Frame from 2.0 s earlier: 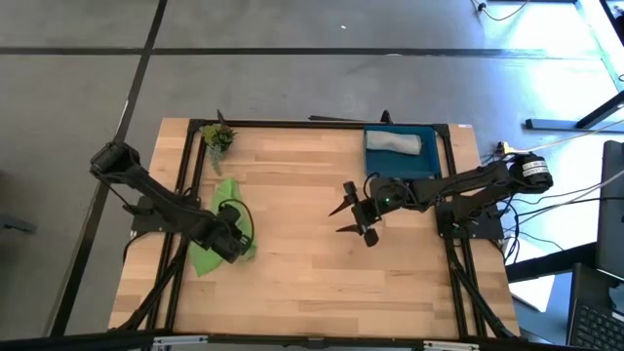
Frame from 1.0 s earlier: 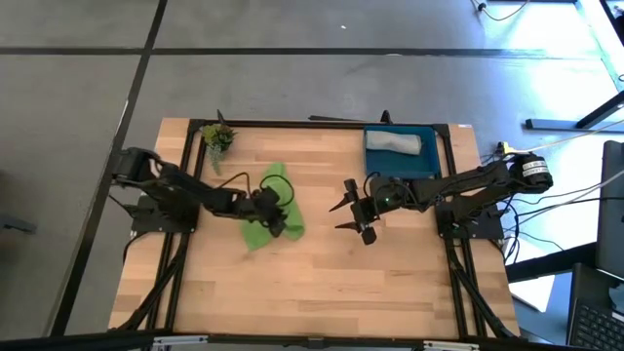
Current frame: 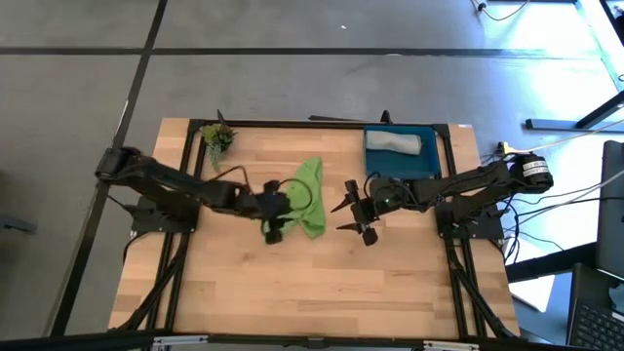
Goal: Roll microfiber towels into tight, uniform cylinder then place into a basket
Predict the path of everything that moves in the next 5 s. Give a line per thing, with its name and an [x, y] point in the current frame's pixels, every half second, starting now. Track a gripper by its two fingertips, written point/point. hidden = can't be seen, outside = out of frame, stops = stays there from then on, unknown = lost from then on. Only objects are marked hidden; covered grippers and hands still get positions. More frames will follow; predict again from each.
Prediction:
robot's left gripper: [294, 212]/[295, 220] [280, 235]/[279, 244] [271, 230]/[271, 238] [269, 228]/[270, 236] [269, 230]/[270, 237] [272, 230]/[272, 230] [292, 198]/[292, 198] [296, 189]/[296, 189] stops
robot's right gripper: [336, 228]/[331, 213] [337, 229]/[331, 214] [337, 229]/[331, 214] [337, 229]/[331, 214] [337, 229]/[332, 213] [336, 230]/[331, 214] [317, 230]/[314, 214] [307, 217]/[310, 201] [314, 225]/[317, 210] [318, 225]/[322, 212] [320, 226]/[325, 214]

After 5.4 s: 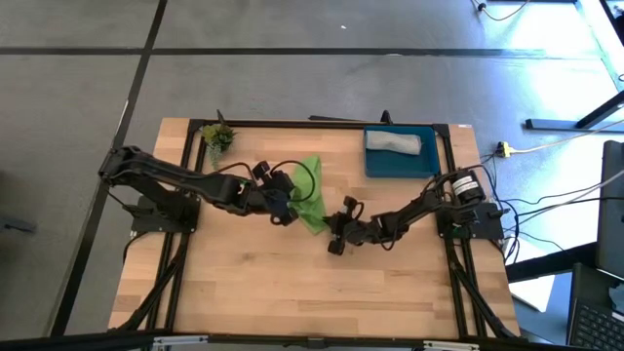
green microfiber towel: [303, 198] [307, 190] [315, 176] [312, 151] [312, 163] [311, 190] [310, 207] [309, 214] [304, 215] stops
robot's left gripper: [295, 187]/[295, 187] [284, 176]/[284, 176] [276, 154]/[276, 154] [262, 124]/[262, 124] [270, 157]/[270, 157] [265, 208]/[265, 208] [272, 239]/[272, 239] [271, 251]/[271, 251] [253, 246]/[253, 246] stops
robot's right gripper: [322, 219]/[322, 219] [327, 189]/[327, 189] [342, 159]/[342, 159] [346, 120]/[346, 120] [344, 157]/[345, 157] [345, 203]/[345, 203] [352, 233]/[352, 233] [355, 244]/[354, 242] [347, 246]/[345, 239] [354, 251]/[350, 243] [352, 245]/[349, 237]

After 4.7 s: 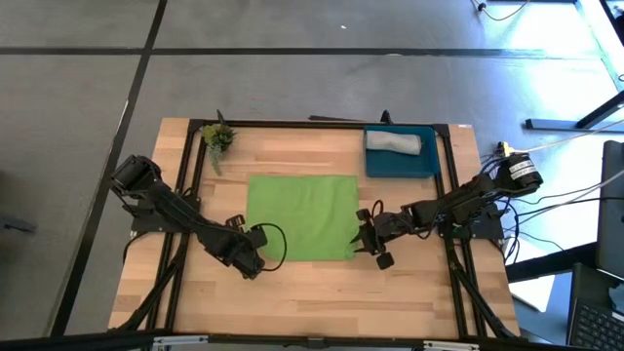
green microfiber towel: [301, 217] [301, 217] [301, 217] [302, 217] [307, 217] [312, 216] [318, 216] [325, 218] [334, 222] stops
robot's left gripper: [254, 245]/[254, 245] [259, 245]/[259, 245] [259, 245]/[259, 245] [259, 245]/[259, 245] [279, 239]/[279, 239] [309, 229]/[309, 229] [325, 229]/[325, 229] [344, 234]/[344, 234] [359, 245]/[359, 245] stops
robot's right gripper: [354, 252]/[351, 244] [355, 252]/[351, 245] [352, 254]/[348, 247] [351, 252]/[349, 249] [350, 251]/[350, 250] [351, 253]/[349, 248] [354, 249]/[351, 242] [361, 236]/[359, 229] [364, 235]/[362, 228] [369, 243]/[367, 236] [368, 243]/[366, 236]

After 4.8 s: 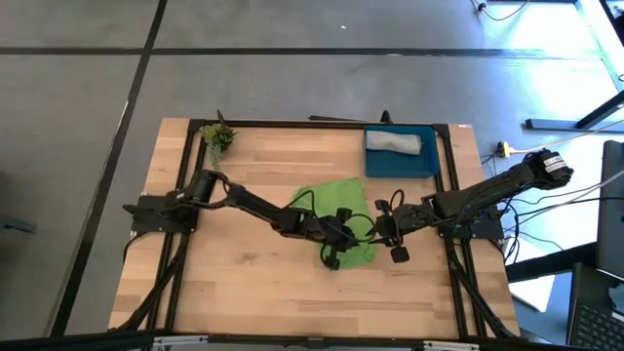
green microfiber towel: [335, 222] [335, 222] [335, 222] [334, 222] [327, 222] [314, 218] stops
robot's left gripper: [360, 244]/[360, 245] [366, 240]/[365, 246] [343, 226]/[343, 232] [321, 216]/[322, 221] [312, 211]/[313, 216] [292, 216]/[294, 222] [267, 208]/[271, 211] [269, 196]/[273, 200] [272, 200]/[275, 203] [278, 199]/[278, 199] [316, 183]/[316, 183]
robot's right gripper: [369, 243]/[366, 236] [368, 243]/[366, 236] [366, 245]/[364, 238] [363, 250]/[361, 244] [345, 255]/[343, 248] [321, 251]/[320, 244] [318, 240]/[316, 233] [323, 237]/[321, 230] [323, 237]/[321, 229] [327, 236]/[324, 228] [338, 225]/[336, 217]

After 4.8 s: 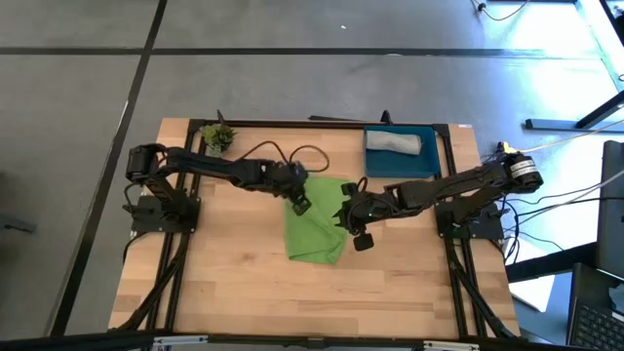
robot's left gripper: [304, 192]/[304, 192] [322, 182]/[322, 182] [324, 183]/[324, 184] [325, 178]/[328, 183] [323, 180]/[326, 186] [323, 180]/[326, 185] [324, 183]/[326, 187] [319, 176]/[321, 182] [296, 187]/[299, 194] stops
robot's right gripper: [336, 225]/[334, 218] [338, 225]/[336, 217] [338, 225]/[336, 217] [337, 220]/[336, 212] [337, 219]/[336, 212] [338, 220]/[336, 212] [338, 220]/[337, 212] [338, 204]/[338, 197] [334, 212]/[333, 206] [330, 187]/[332, 182] [330, 188]/[331, 182]

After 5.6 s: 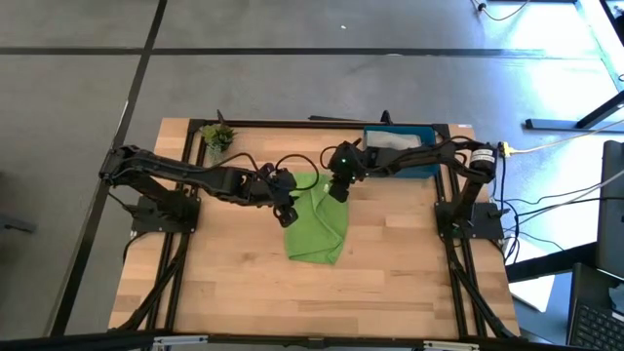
green microfiber towel: [316, 218] [316, 218] [317, 218] [322, 219] [327, 219] stops
robot's left gripper: [295, 191]/[299, 198] [295, 191]/[299, 198] [295, 191]/[299, 198] [295, 191]/[298, 198] [296, 191]/[299, 198] [308, 232]/[307, 240] [306, 241]/[305, 249] [305, 239]/[304, 246] [301, 240]/[301, 240] [304, 227]/[304, 227] [301, 233]/[301, 233]
robot's right gripper: [331, 182]/[333, 177] [331, 185]/[332, 180] [328, 179]/[328, 179] [349, 182]/[349, 182] [356, 194]/[356, 193] [355, 193]/[355, 193] [354, 193]/[354, 193] [353, 193]/[353, 192] [353, 192]/[353, 192] [351, 191]/[351, 191] [362, 209]/[362, 209]

